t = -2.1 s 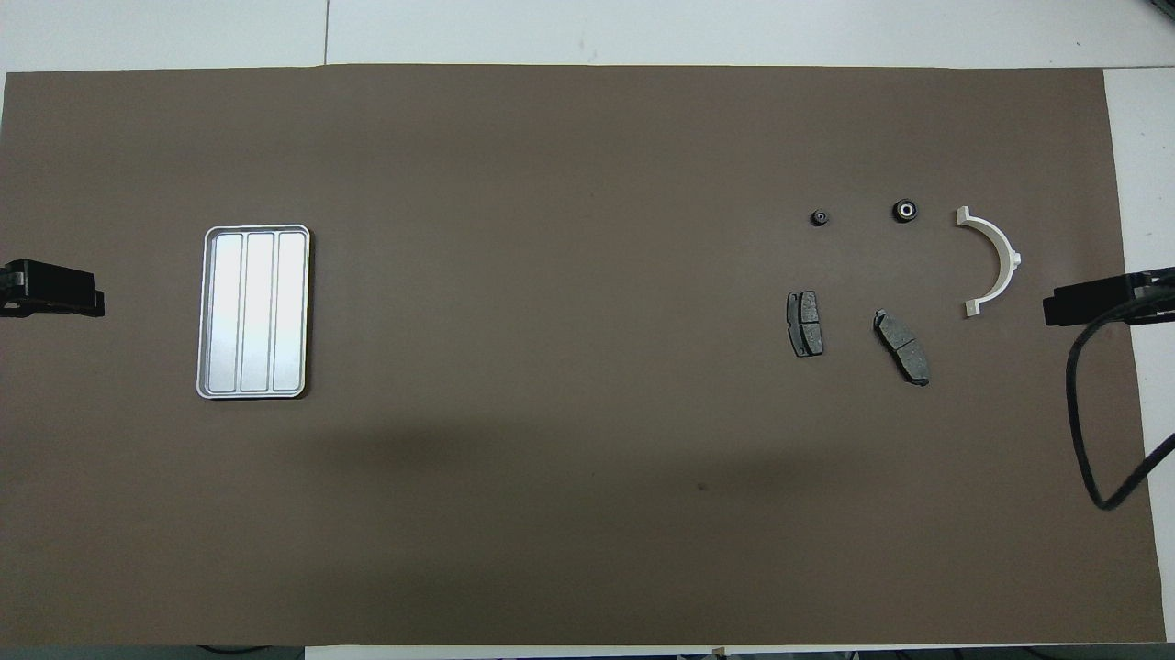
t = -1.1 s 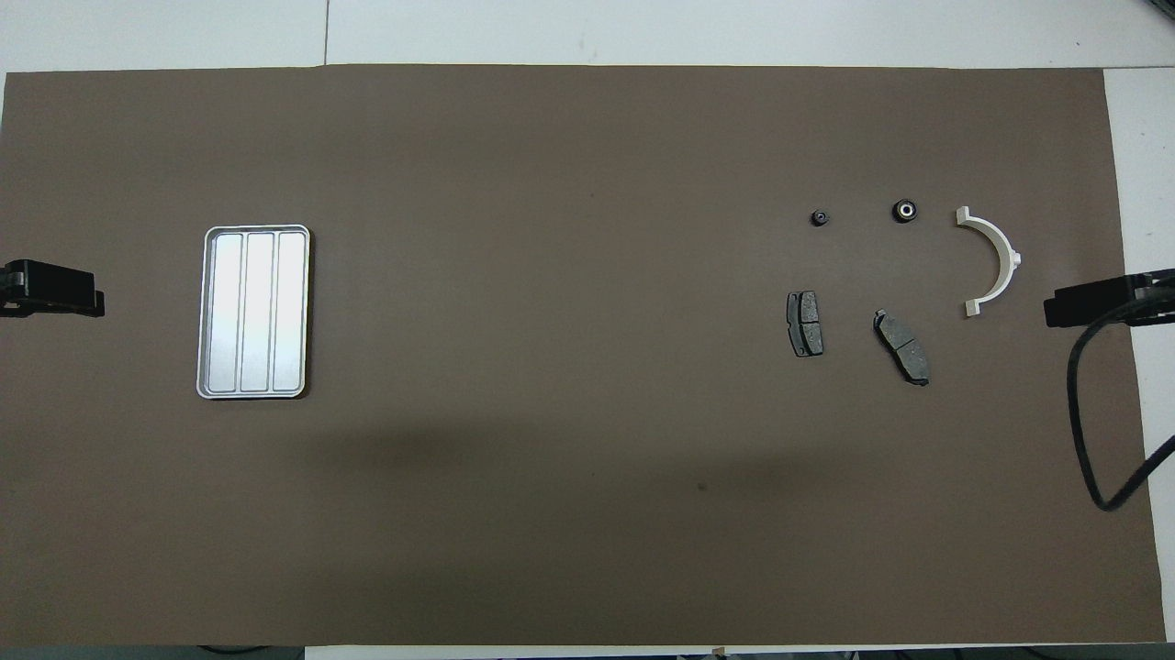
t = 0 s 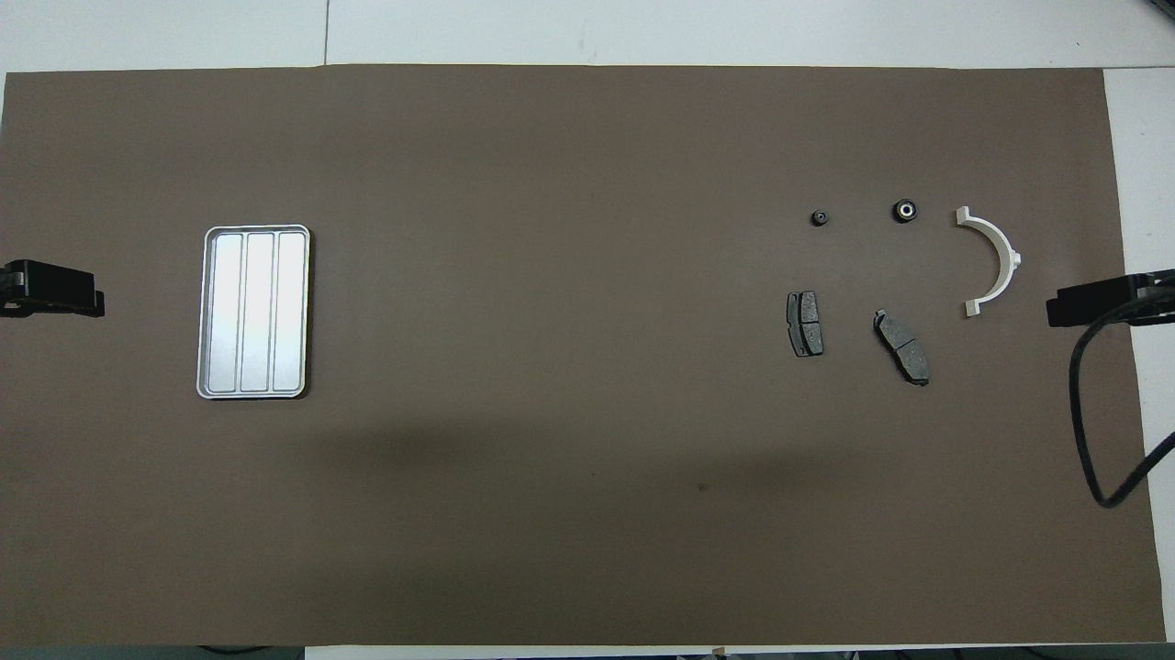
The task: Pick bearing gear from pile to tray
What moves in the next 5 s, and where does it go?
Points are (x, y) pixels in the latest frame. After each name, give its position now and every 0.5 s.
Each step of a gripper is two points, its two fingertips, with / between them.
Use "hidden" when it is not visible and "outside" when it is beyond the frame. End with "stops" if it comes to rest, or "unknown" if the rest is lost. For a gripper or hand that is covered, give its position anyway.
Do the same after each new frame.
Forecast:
robot's right gripper: (1170, 304)/(1058, 313) (1105, 288)/(1007, 295) (1028, 276)/(945, 272) (1004, 260)/(929, 255) (980, 256)/(911, 247) (973, 243)/(906, 233) (952, 226)/(889, 213) (939, 227)/(877, 212) (941, 224)/(880, 209) (930, 221)/(877, 203) (928, 221)/(878, 204)

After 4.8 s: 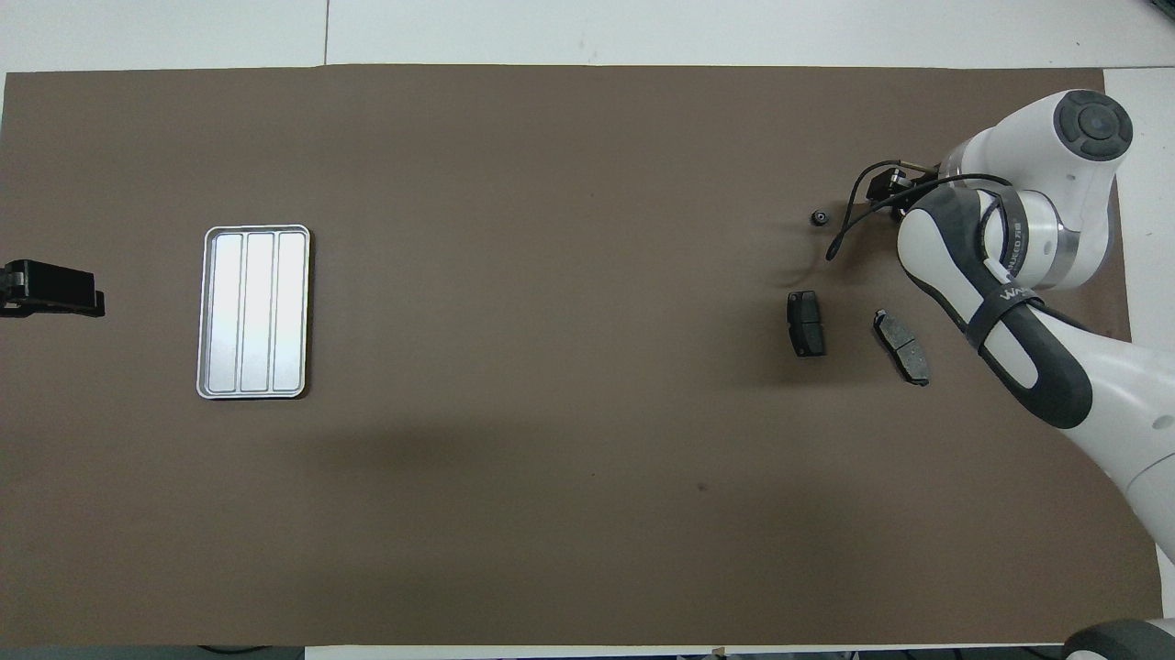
robot's left gripper: (89, 303)/outside (89, 303)/outside (89, 303)/outside (90, 314)/outside (51, 361)/outside (48, 388)/outside (36, 394)/outside (44, 384)/outside (79, 373)/outside (94, 384)/outside (106, 384)/(8, 399)
robot's right gripper: (929, 223)/(876, 205) (925, 219)/(882, 204) (916, 212)/(895, 205) (916, 213)/(894, 206) (918, 212)/(895, 206) (958, 211)/(931, 208) (974, 225)/(941, 225) (867, 262)/(832, 257) (748, 308)/(715, 296) (660, 345)/(632, 333) (628, 348)/(603, 337)

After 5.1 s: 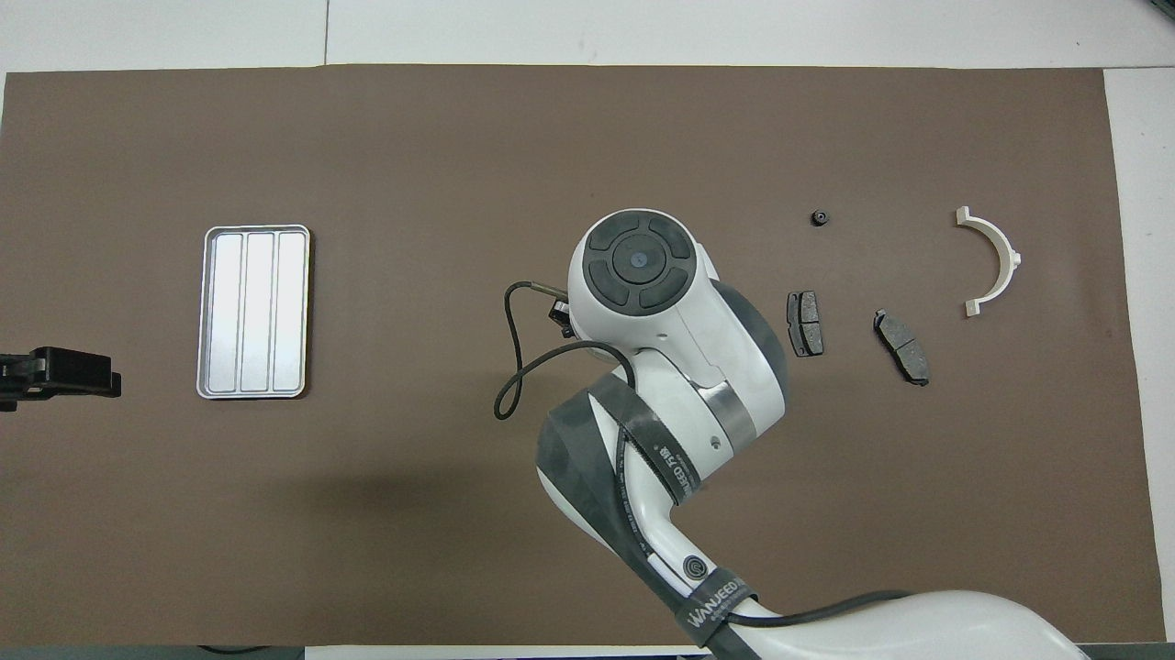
robot's left gripper: (107, 384)/(8, 399) (109, 383)/(11, 395) (116, 373)/(17, 383) (116, 373)/(17, 382) (117, 372)/(17, 382) (116, 366)/(16, 376) (114, 364)/(23, 373) (136, 356)/(84, 362) (274, 341)/(213, 350) (416, 343)/(363, 352) (533, 360)/(486, 368)
robot's right gripper: (624, 349)/(599, 338) (609, 357)/(585, 348) (587, 358)/(565, 349) (579, 356)/(558, 347) (589, 354)/(550, 335) (660, 297)/(596, 264) (789, 260)/(711, 235) (908, 230)/(824, 217) (940, 216)/(860, 205) (912, 209)/(840, 198) (888, 212)/(821, 201)

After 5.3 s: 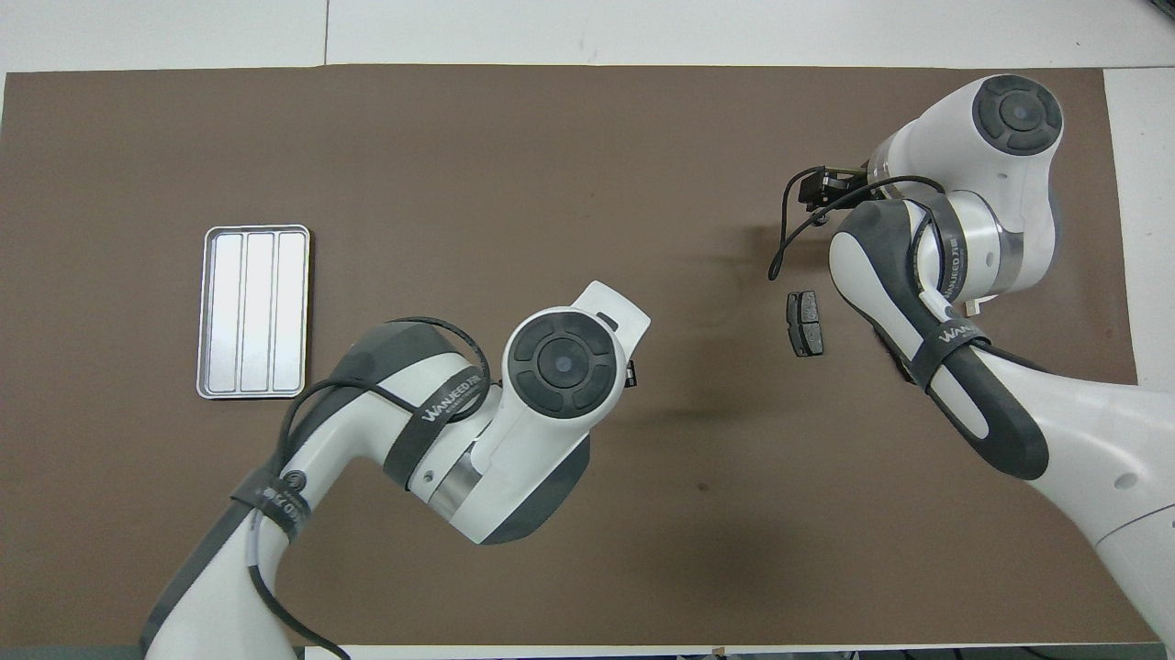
robot's left gripper: (590, 380)/(546, 387) (602, 362)/(560, 370) (588, 349)/(546, 356) (577, 342)/(536, 349) (581, 345)/(541, 351) stops
robot's right gripper: (876, 216)/(812, 205) (857, 220)/(800, 209) (850, 224)/(795, 211) (845, 225)/(799, 212) (836, 222)/(812, 215) (832, 220)/(817, 216) (843, 221)/(827, 218) (871, 220)/(854, 217) (899, 225)/(880, 222) (913, 226)/(893, 223) (914, 227)/(893, 224)

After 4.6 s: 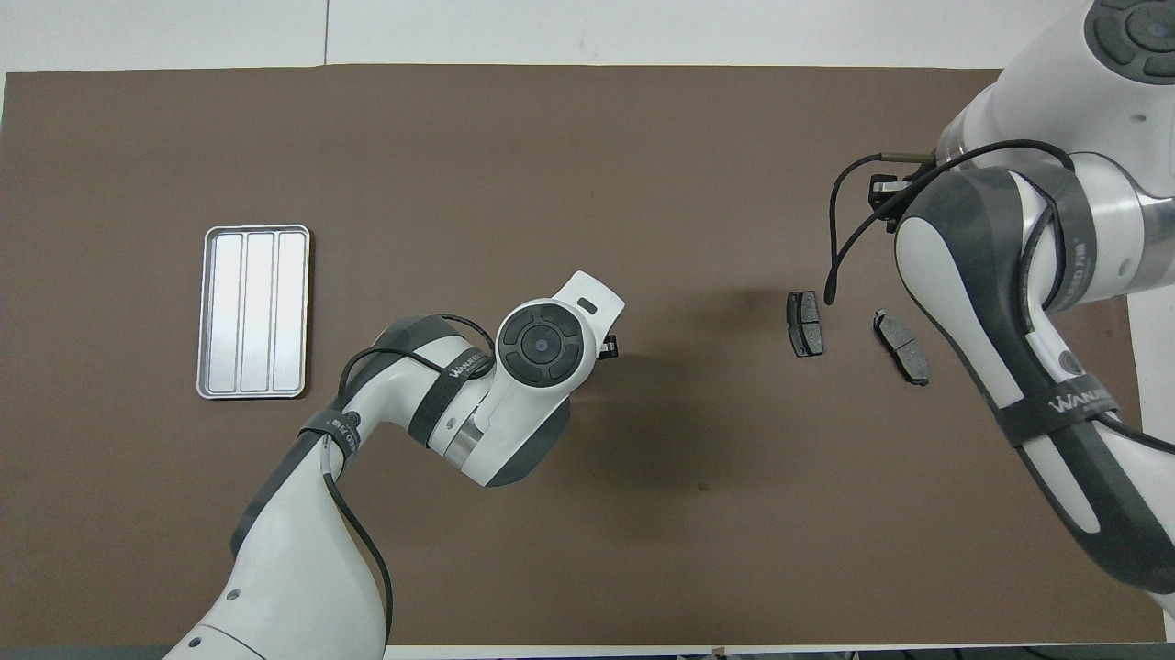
robot's left gripper: (583, 350)/(543, 356) (580, 350)/(546, 356) (575, 351)/(552, 354) (572, 342)/(548, 346) (495, 285)/(469, 291) (257, 240)/(228, 248) (127, 280)/(98, 285) (199, 318)/(172, 322) (248, 334)/(222, 338) (271, 350)/(246, 354) (281, 359)/(257, 363)
robot's right gripper: (913, 227)/(893, 224) (914, 227)/(893, 224) (897, 230)/(877, 227) (886, 228)/(870, 220) (884, 228)/(867, 220) (900, 228)/(880, 226) (903, 221)/(882, 223) (889, 226)/(868, 227) (880, 230)/(860, 230) (806, 248)/(786, 244) (699, 293)/(680, 285)

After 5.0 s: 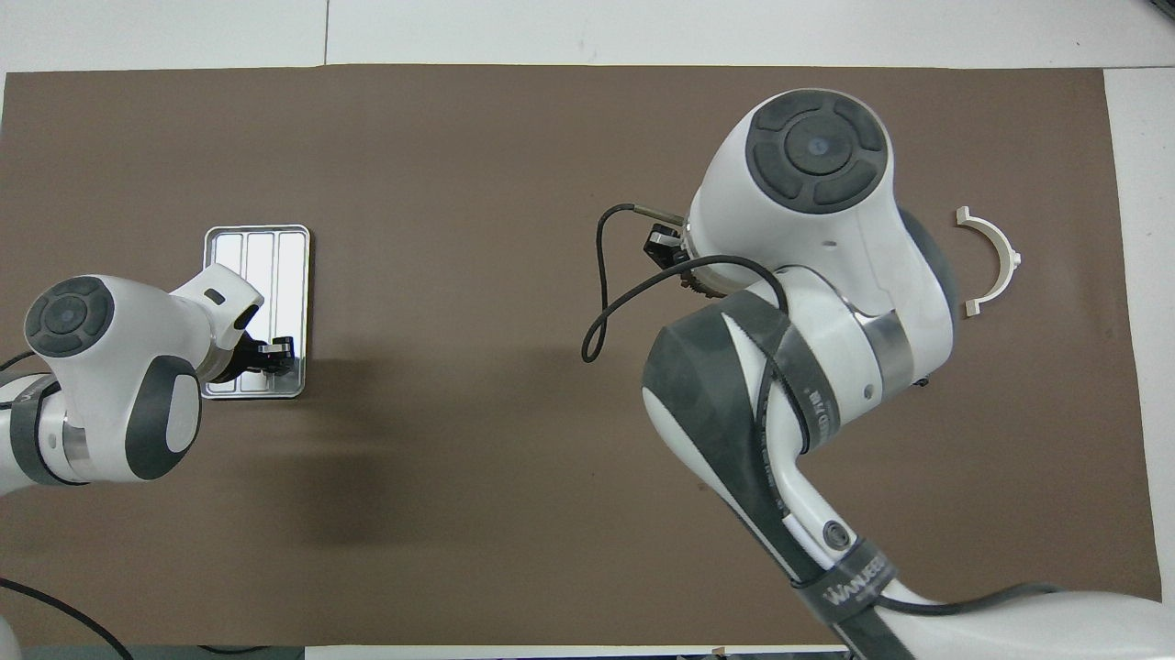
robot's left gripper: (281, 358)/(257, 362) (282, 361)/(258, 364) (281, 361)/(257, 364) (272, 361)/(248, 364) (270, 361)/(245, 364) (278, 363)/(225, 368) (269, 352)/(214, 358) (249, 328)/(190, 334) (266, 278)/(201, 304) (284, 268)/(227, 307) (384, 276)/(324, 311)
robot's right gripper: (708, 288)/(689, 280) (634, 335)/(616, 323) (619, 347)/(602, 335) (603, 360)/(587, 349) (595, 369)/(581, 359) (604, 386)/(589, 378) (596, 390)/(583, 382) (596, 387)/(583, 379) (603, 390)/(576, 372) (623, 370)/(565, 329) (651, 364)/(583, 317)

